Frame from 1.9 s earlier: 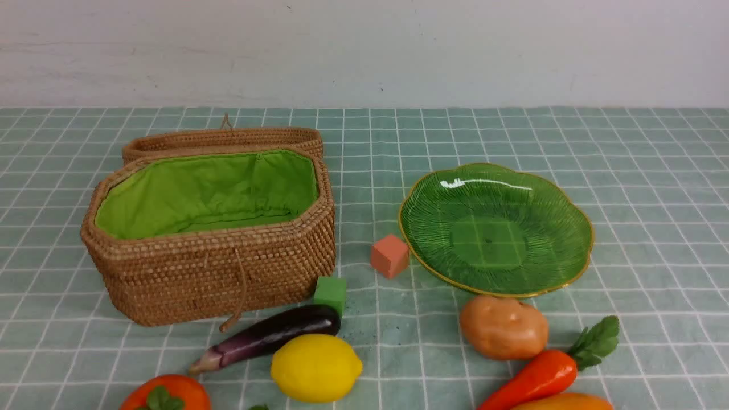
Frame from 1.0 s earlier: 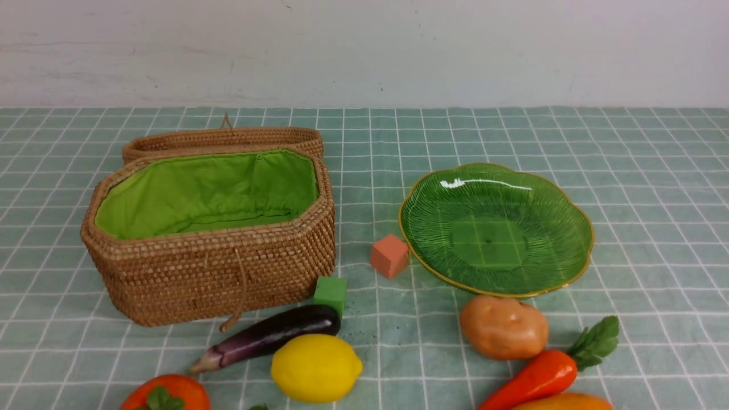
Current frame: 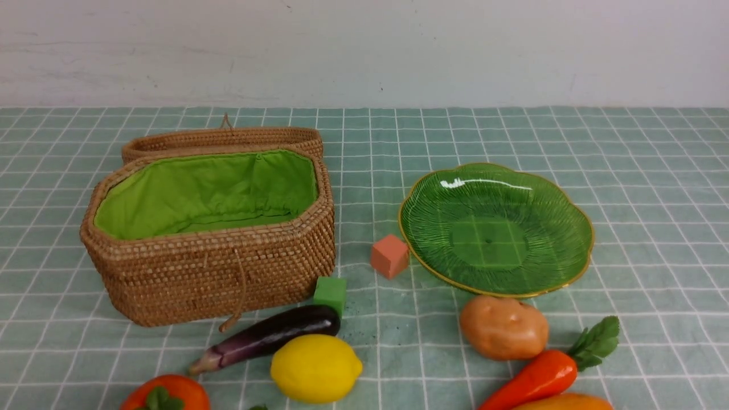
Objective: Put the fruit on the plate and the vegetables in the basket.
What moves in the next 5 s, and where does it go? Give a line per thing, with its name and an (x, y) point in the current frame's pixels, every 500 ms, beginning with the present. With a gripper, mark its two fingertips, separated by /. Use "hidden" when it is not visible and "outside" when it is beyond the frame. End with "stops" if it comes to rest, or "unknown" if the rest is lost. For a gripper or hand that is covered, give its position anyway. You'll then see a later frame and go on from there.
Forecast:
orange persimmon: (166, 402) (167, 402) (167, 402) (171, 401) (179, 397) (184, 396) (185, 395) (197, 359) (342, 164) (498, 221) (466, 231)
robot's left gripper: outside outside (68, 384)/(98, 365) outside/(163, 396) outside/(179, 391) outside/(188, 391) outside/(183, 409) (153, 361)/(203, 337) (317, 153)/(364, 140) (470, 212)/(513, 204) (441, 217)/(493, 209)

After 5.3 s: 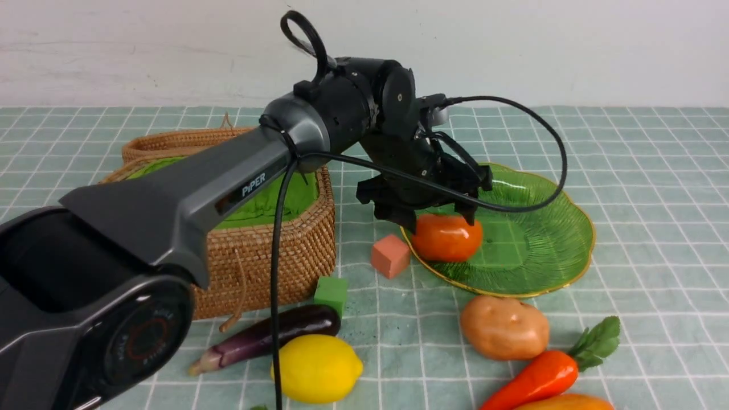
orange persimmon: (448, 237) (456, 243) (463, 250) (467, 253) (465, 252) stops
white radish with green leaves: hidden hidden hidden hidden hidden (162, 85) (209, 158) (244, 212) hidden (251, 218) (251, 218)
yellow lemon: (317, 368) hidden hidden hidden hidden (317, 368) (317, 368) (317, 368) (317, 368) (315, 368) (355, 335)
robot's left gripper: (423, 219)/(477, 213) (337, 187)/(372, 231) (329, 399)/outside outside outside (145, 52)/(186, 101) (198, 130)/(230, 173) (199, 192)/(240, 225) (300, 313)/(310, 371) (315, 336)/(327, 394) (309, 355)/(320, 408)

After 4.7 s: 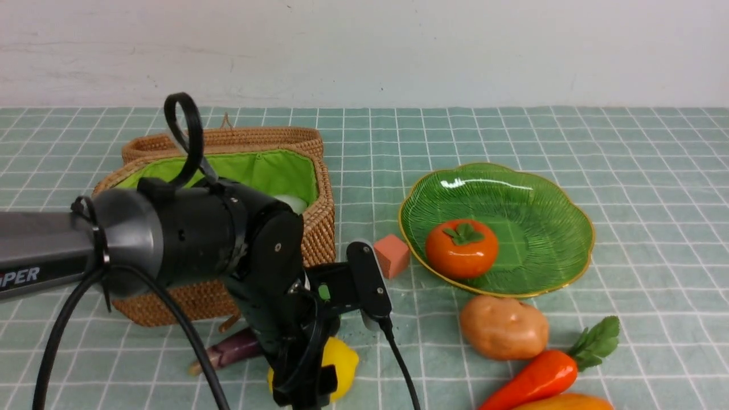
yellow lemon: (313, 369) (383, 312) (481, 244) (534, 208) (552, 229) stops
robot's left gripper: (311, 346)/(321, 399) (372, 292)/(394, 339) (538, 152)/(578, 180) (521, 201)/(558, 227) (520, 196)/(564, 227) (327, 153)/(354, 191) (244, 297)/(259, 342) (265, 298)/(281, 341) (269, 322)/(271, 326) (270, 333)/(271, 335) (262, 297)/(285, 347)

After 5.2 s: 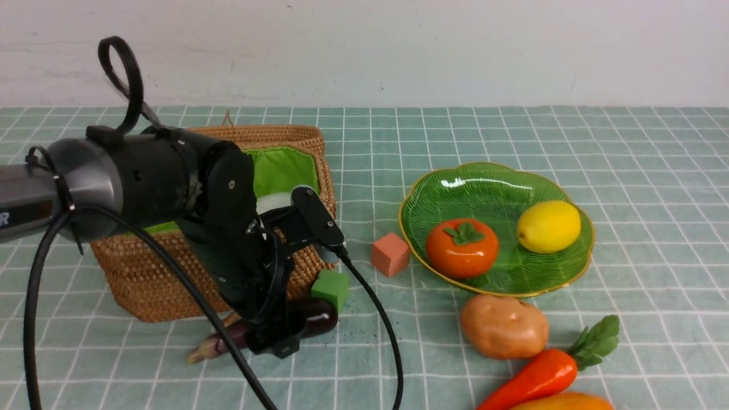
purple eggplant: (268, 328) (269, 333) (246, 236) (230, 181) (221, 162) (211, 193) (208, 206) stops
robot's left gripper: (268, 297)/(291, 347) (277, 341)/(290, 368) (257, 269)/(270, 301) (211, 70)/(237, 101) (216, 135)/(239, 162) (198, 121)/(242, 166) (129, 142)/(139, 148) (13, 278)/(13, 278) (9, 292)/(9, 292) (0, 269)/(0, 269) outside

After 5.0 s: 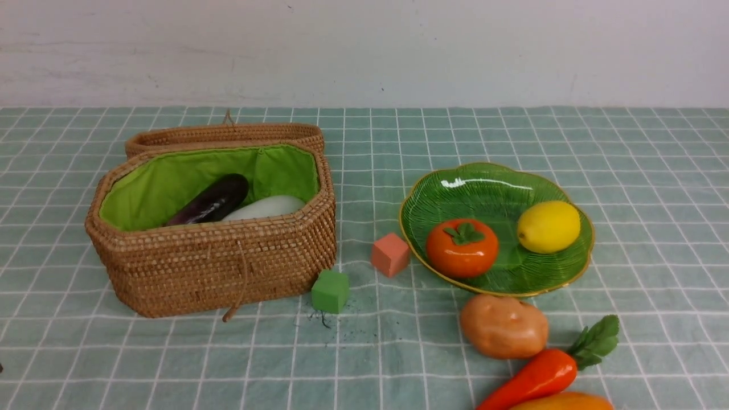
robot's right gripper: outside outside outside outside outside outside outside outside outside (627, 361)/(647, 351) outside/(582, 392)

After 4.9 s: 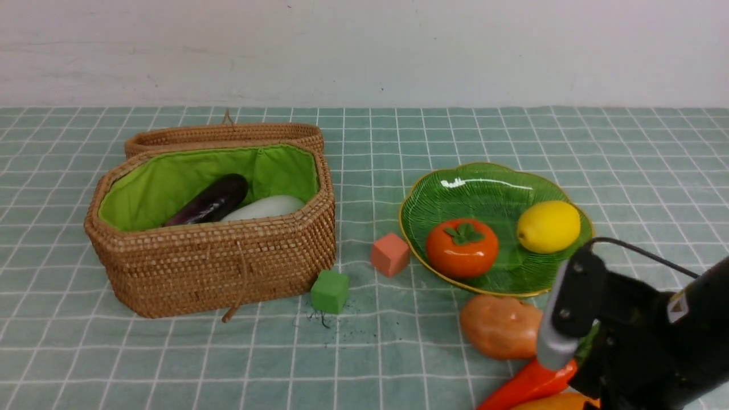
orange mango: (562, 408) (555, 408) (541, 367) (511, 195) (481, 161) (470, 200) (465, 207) stops
brown potato: (503, 327) (503, 327) (503, 327) (503, 327) (503, 327) (503, 327) (503, 327) (503, 327) (503, 327) (492, 315) (483, 305)
robot's right gripper: outside/(578, 391) outside/(559, 402) outside/(551, 387) (499, 169)/(535, 138) (460, 180)/(495, 164) (457, 181)/(500, 164) (546, 150)/(563, 131) (495, 332)/(500, 292) (491, 343)/(499, 287) (491, 346)/(497, 295) (445, 330)/(459, 281)

